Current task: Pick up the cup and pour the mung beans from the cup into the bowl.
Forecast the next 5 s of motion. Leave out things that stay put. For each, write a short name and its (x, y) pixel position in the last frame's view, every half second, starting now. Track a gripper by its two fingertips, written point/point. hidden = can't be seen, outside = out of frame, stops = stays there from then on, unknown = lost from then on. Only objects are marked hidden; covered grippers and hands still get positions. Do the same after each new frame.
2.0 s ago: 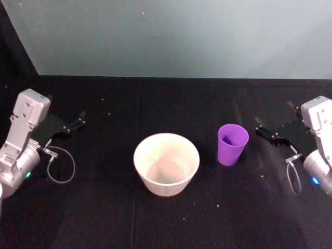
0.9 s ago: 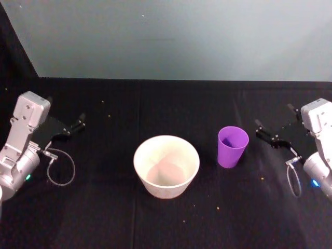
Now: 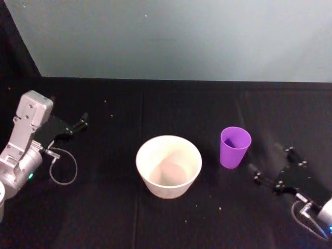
purple plastic cup: (232, 146) (232, 146) (232, 146) (232, 145) (232, 143) (244, 113) (255, 88) (257, 83) stops
robot's right gripper: (245, 164)/(269, 143) (221, 159)/(244, 140) (212, 146)/(235, 129) (211, 145)/(233, 129) (213, 143)/(231, 130) (223, 112)/(242, 100) (234, 76)/(256, 64) stops

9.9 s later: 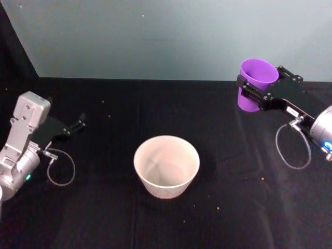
purple plastic cup: (256, 85) (256, 85) (256, 85) (256, 85) (256, 83) (256, 82) (258, 82) (265, 91) (262, 102) (252, 114) (243, 124)
robot's right gripper: (234, 78)/(255, 66) (234, 78)/(255, 66) (234, 78)/(255, 66) (234, 78)/(255, 66) (234, 78)/(255, 66) (234, 78)/(255, 66) (234, 78)/(255, 66) (239, 82)/(261, 70) (239, 103)/(259, 90) (223, 122)/(243, 105) (220, 127)/(239, 108)

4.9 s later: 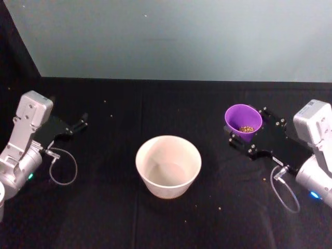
purple plastic cup: (244, 123) (237, 125) (230, 126) (223, 126) (215, 123) (207, 120) (203, 121) (201, 123) stops
green mung beans: (246, 132) (241, 132) (236, 132) (229, 131) (218, 128) (207, 126) (199, 129) (195, 133) (192, 138) (186, 146) (177, 156)
robot's right gripper: (220, 127)/(240, 108) (219, 129)/(238, 108) (217, 132)/(233, 109) (206, 135)/(218, 110) (198, 130)/(204, 106) (189, 127)/(191, 105) (187, 130)/(185, 111) (186, 131)/(183, 112) (185, 134)/(181, 116) stops

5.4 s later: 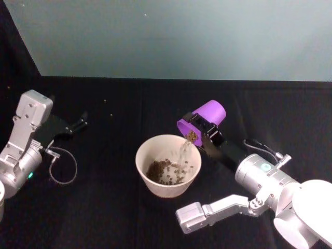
purple plastic cup: (202, 122) (201, 118) (201, 115) (201, 115) (209, 113) (227, 114) (244, 128) (234, 149) stops
green mung beans: (170, 164) (166, 169) (166, 170) stops
robot's right gripper: (186, 132)/(180, 116) (187, 130)/(179, 114) (188, 125)/(178, 112) (187, 125)/(177, 113) (191, 121)/(189, 102) (211, 113)/(227, 88) (223, 129)/(242, 113) (216, 147)/(233, 133) (215, 147)/(232, 134) (212, 150)/(236, 132) (218, 137)/(243, 118)

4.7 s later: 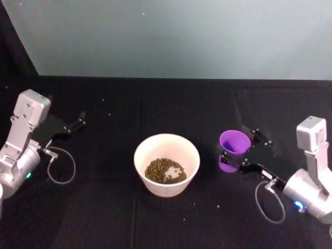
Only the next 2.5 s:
robot's right gripper: (213, 148)/(236, 130) (223, 130)/(249, 110) (246, 116)/(276, 100) (249, 115)/(281, 99) stops

